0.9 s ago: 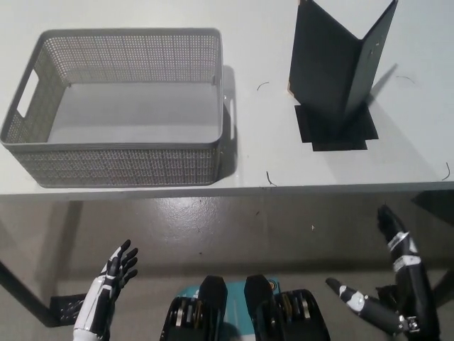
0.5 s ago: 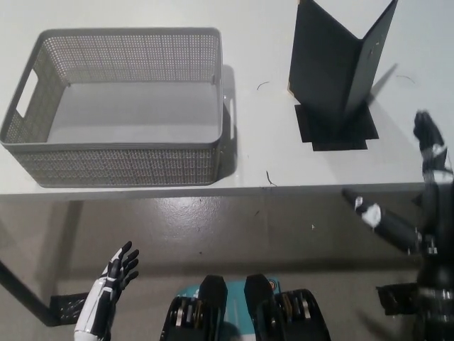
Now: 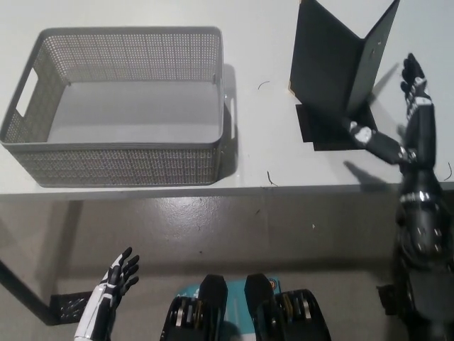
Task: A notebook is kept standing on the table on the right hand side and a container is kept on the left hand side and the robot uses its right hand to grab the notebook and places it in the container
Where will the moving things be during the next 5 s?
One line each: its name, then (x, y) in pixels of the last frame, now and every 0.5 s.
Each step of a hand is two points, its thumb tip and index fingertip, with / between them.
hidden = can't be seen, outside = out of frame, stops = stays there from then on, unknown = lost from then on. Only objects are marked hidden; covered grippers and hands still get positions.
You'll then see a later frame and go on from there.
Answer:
black notebook: (339, 65) (339, 64) (308, 55) (295, 86) (317, 45) (357, 8) (269, 0) (189, 39) (173, 84) (194, 90) (175, 114)
left robot hand: (116, 266)/(131, 248) (116, 271)/(130, 251) (117, 275)/(131, 254) (117, 281)/(131, 259) (117, 284)/(131, 262) (117, 286)/(131, 264) (118, 289)/(132, 267) (123, 290)/(138, 268) (131, 291)/(146, 270) (133, 291)/(148, 271) (133, 293)/(148, 274)
right robot hand: (345, 122)/(411, 54) (328, 99)/(379, 47) (305, 43)/(323, 14) (313, 42)/(333, 46) (355, 10)/(384, 15) (410, 0)/(436, 1) outside (209, 0)/(231, 0) (188, 0)/(248, 0) outside (297, 25)/(375, 0)

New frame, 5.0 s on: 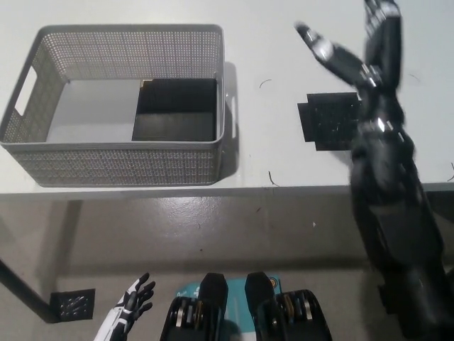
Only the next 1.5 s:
left robot hand: (133, 293)/(148, 274) (133, 291)/(148, 271) (135, 275)/(150, 256) (137, 254)/(152, 234)
right robot hand: (297, 25)/(375, 0) (319, 274)/(378, 200) (306, 311)/(340, 243) (306, 288)/(343, 223)

